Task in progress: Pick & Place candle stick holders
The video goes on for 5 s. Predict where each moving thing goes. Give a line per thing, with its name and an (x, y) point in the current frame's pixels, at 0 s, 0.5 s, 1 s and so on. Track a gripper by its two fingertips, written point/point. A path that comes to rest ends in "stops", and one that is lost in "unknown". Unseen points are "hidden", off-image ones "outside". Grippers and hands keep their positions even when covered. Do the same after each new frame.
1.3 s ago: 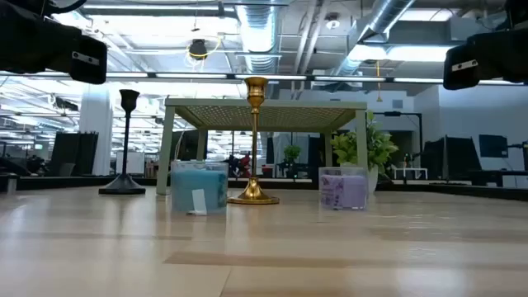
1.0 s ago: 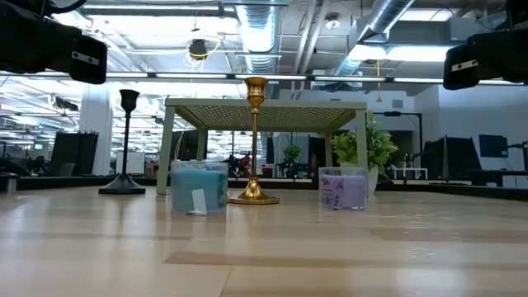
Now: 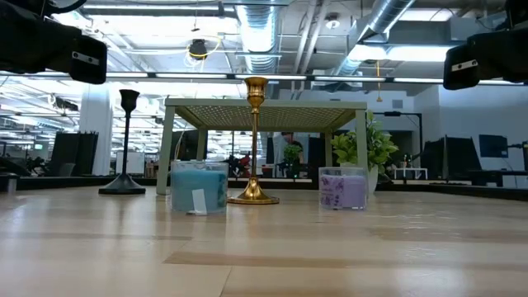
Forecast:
robot's left gripper: (78, 36)/(76, 35) (77, 36)/(76, 35) (78, 36)/(76, 35) (78, 36)/(76, 35) (78, 36)/(76, 35) (78, 33)/(76, 32) (80, 29)/(78, 29) (118, 50)/(117, 50) (104, 77)/(104, 77) (109, 111)/(109, 111) (105, 149)/(105, 149)
robot's right gripper: (471, 41)/(471, 41) (471, 41)/(471, 41) (471, 41)/(471, 41) (471, 41)/(471, 41) (471, 40)/(471, 40) (470, 35)/(470, 35) (471, 35)/(470, 35) (468, 35)/(468, 35) (469, 40)/(469, 40) (459, 45)/(459, 45) (459, 45)/(459, 45)

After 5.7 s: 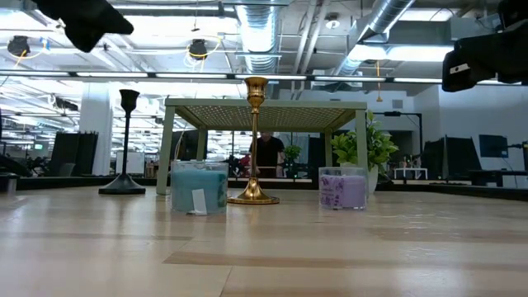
black candlestick holder: (125, 143) (125, 143) (125, 143) (125, 143) (125, 143) (125, 143) (125, 143) (121, 142) (124, 131) (133, 105) (141, 74)
robot's left gripper: (133, 32)/(133, 32) (112, 86)/(112, 86) (85, 118)/(85, 118) (94, 131)/(94, 132) (106, 134)/(113, 138) (116, 130)/(129, 137) (120, 135)/(135, 143) (125, 138)/(134, 142) (128, 142)/(129, 142) (140, 104)/(140, 104) (145, 80)/(145, 80)

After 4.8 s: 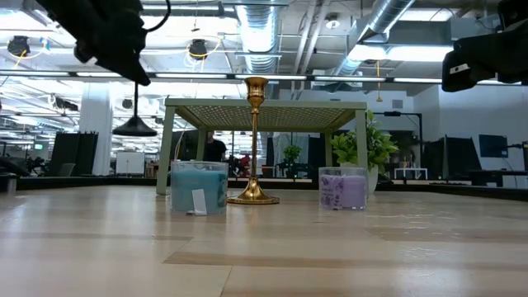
black candlestick holder: (136, 89) (148, 52) (196, 35) (206, 50) (216, 65) (222, 75) (224, 77) stops
robot's left gripper: (146, 85)/(147, 85) (159, 50)/(159, 50) (202, 36)/(202, 36) (213, 69)/(213, 69) (222, 82)/(223, 82) (226, 80)/(226, 79) (228, 87)/(228, 87) (227, 88)/(230, 87) (223, 79)/(227, 77) (206, 67)/(210, 62) (195, 32)/(194, 23)

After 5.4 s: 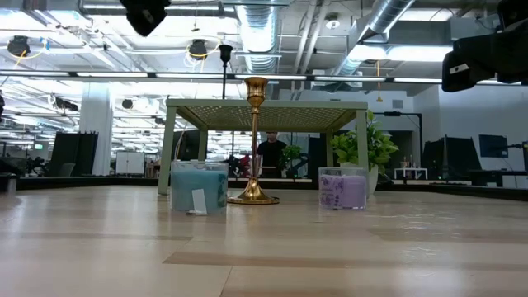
robot's left gripper: (167, 7)/(164, 2) (148, 15)/(147, 14) (151, 16)/(149, 14) (152, 17)/(150, 15) (144, 10)/(143, 7) (145, 10)/(144, 8) outside outside outside stops
robot's right gripper: (456, 45)/(456, 45) (456, 43)/(456, 43) (456, 43)/(456, 43) (456, 43)/(456, 43) (456, 43)/(456, 43) (456, 43)/(456, 43) (444, 49)/(444, 49) (443, 50)/(443, 50) (442, 50)/(442, 50) (432, 54)/(432, 54) (432, 54)/(432, 54)

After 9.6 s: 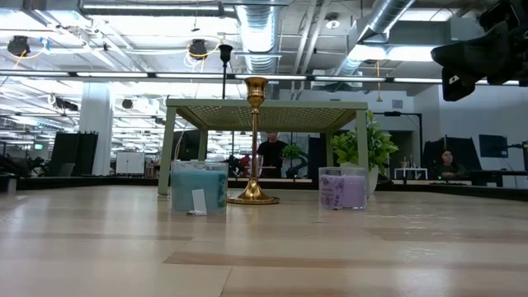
black candlestick holder: hidden hidden (60, 113) (69, 114) (66, 113) (83, 109) stops
robot's left gripper: outside (11, 20)/(8, 15) (41, 61)/(40, 57) (70, 70)/(69, 63) (56, 63)/(54, 46) (73, 28)/(72, 8) outside outside (17, 69)/(17, 68) (53, 99)/(50, 99) (77, 108)/(47, 99)

